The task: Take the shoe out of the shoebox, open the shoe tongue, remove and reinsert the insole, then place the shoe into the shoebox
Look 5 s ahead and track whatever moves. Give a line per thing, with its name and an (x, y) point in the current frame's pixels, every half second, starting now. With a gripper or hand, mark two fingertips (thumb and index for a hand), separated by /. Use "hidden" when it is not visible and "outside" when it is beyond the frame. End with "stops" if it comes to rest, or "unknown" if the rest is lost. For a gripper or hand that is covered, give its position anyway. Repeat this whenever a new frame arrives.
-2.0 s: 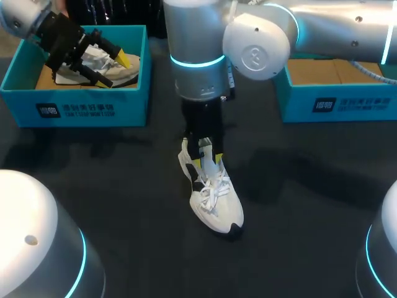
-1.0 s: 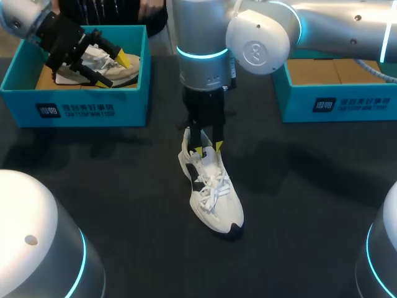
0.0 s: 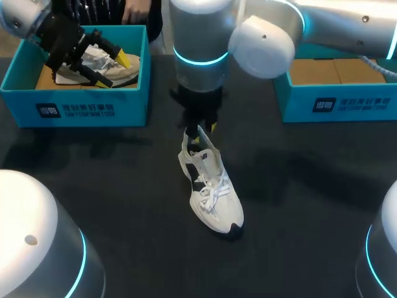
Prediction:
white sneaker: (211, 185) (211, 185) (211, 185) (211, 185) (211, 185) (211, 185) (211, 185) (211, 185) (216, 178) (217, 159) (220, 130)
hand on the right: (123, 23)/(132, 25) (122, 23)/(130, 22) (120, 23)/(129, 20) (119, 23)/(128, 20) (135, 21)/(140, 24) (138, 23)/(143, 28) (141, 25)/(146, 31) stops
robot's right gripper: (197, 140)/(208, 131) (201, 136)/(207, 122) (199, 143)/(197, 123) (203, 146)/(199, 116) (202, 141)/(196, 113) (195, 135)/(187, 109) (194, 139)/(187, 122) (198, 143)/(193, 130) (196, 141)/(195, 138) (202, 117)/(202, 114) (208, 82)/(208, 78)

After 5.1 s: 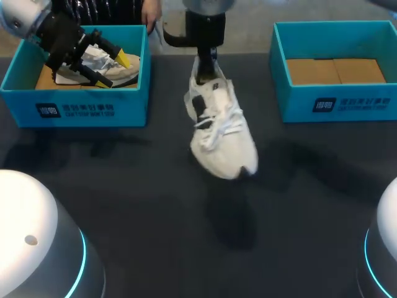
white sneaker: (221, 124) (220, 124) (230, 121) (278, 104) (319, 95) (335, 94) (346, 90) (373, 74) (393, 64) (388, 61) (373, 59)
hand on the right: (144, 24)/(148, 34) (152, 19)/(155, 27) (161, 11)/(161, 17) outside outside outside outside outside (112, 6)/(114, 10) (107, 14)/(111, 18) (100, 26)/(106, 31)
robot's right gripper: (205, 76)/(205, 72) (204, 77)/(204, 72) (213, 74)/(213, 70) (253, 60)/(253, 56) (298, 57)/(296, 53) (306, 57)/(304, 54) (313, 57)/(311, 53) (347, 37)/(346, 33) (377, 30)/(376, 27) (386, 32)/(388, 29) (390, 34)/(394, 31)

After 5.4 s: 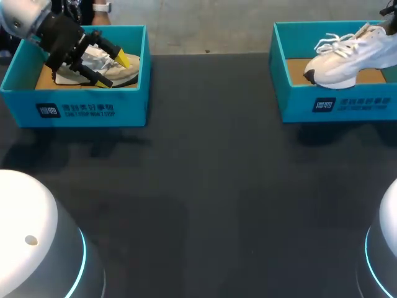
white sneaker: (362, 57) (353, 47) (353, 47) (357, 48) (362, 48) (360, 49) (355, 55) (350, 61) (347, 66) (346, 68) (345, 70)
robot's right gripper: outside outside outside outside outside outside outside outside (396, 58)/outside (394, 63)/outside (394, 65)/outside

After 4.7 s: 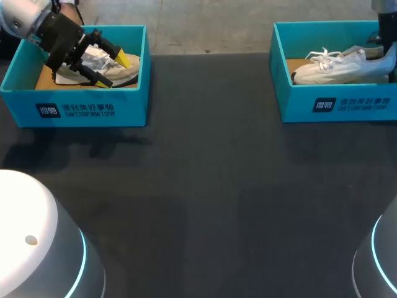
white sneaker: (345, 70) (345, 70) (346, 66) (348, 67) (349, 68) (349, 68) (349, 68) (350, 66) (350, 68) (350, 73) (350, 77)
robot's right gripper: (394, 64)/outside (394, 65)/outside (395, 63)/outside (396, 66)/outside (396, 69)/outside (396, 72)/outside (395, 72)/outside (396, 69)/outside outside outside outside

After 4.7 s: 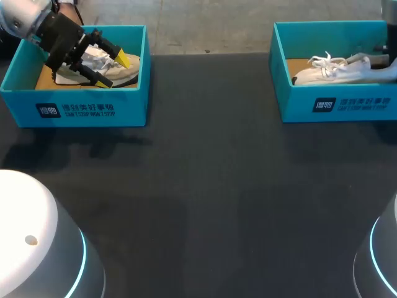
white sneaker: (350, 74) (350, 79) (349, 84) (348, 87) stops
robot's left gripper: (128, 66)/(112, 85) (128, 66)/(112, 85) (128, 66)/(112, 85) (128, 66)/(112, 85) (128, 66)/(112, 85) (128, 66)/(112, 85) (128, 66)/(112, 85) (128, 66)/(112, 85) (128, 66)/(112, 85) (128, 66)/(112, 85) (110, 60)/(94, 74)
robot's right gripper: outside (396, 79)/outside (394, 86)/outside (393, 87)/outside (390, 81)/outside (392, 62)/outside (389, 61)/outside (387, 84)/outside (387, 119)/outside (395, 126)/outside (396, 127)/outside

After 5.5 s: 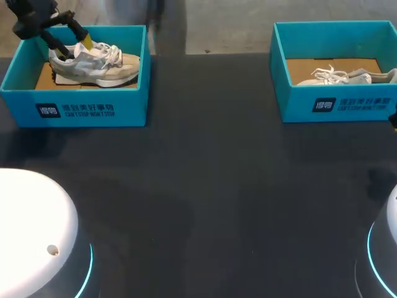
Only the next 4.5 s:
hand on the left: outside outside outside outside (342, 26)/(339, 35) (321, 66)/(311, 72) (306, 67)/(294, 80) stops
hand on the right: outside outside outside (370, 13)/(375, 19) (375, 26)/(385, 34) (335, 68)/(341, 73) (323, 66)/(328, 74) (337, 66)/(342, 74) (350, 67)/(355, 74) (365, 65)/(368, 73)
robot's left gripper: (89, 48)/(68, 54) (75, 42)/(52, 43) (71, 39)/(47, 37) (71, 37)/(47, 35) (69, 43)/(44, 37) (63, 46)/(42, 42) (57, 45)/(44, 43) (59, 51)/(46, 49) (61, 56)/(45, 54) (62, 61)/(46, 60)

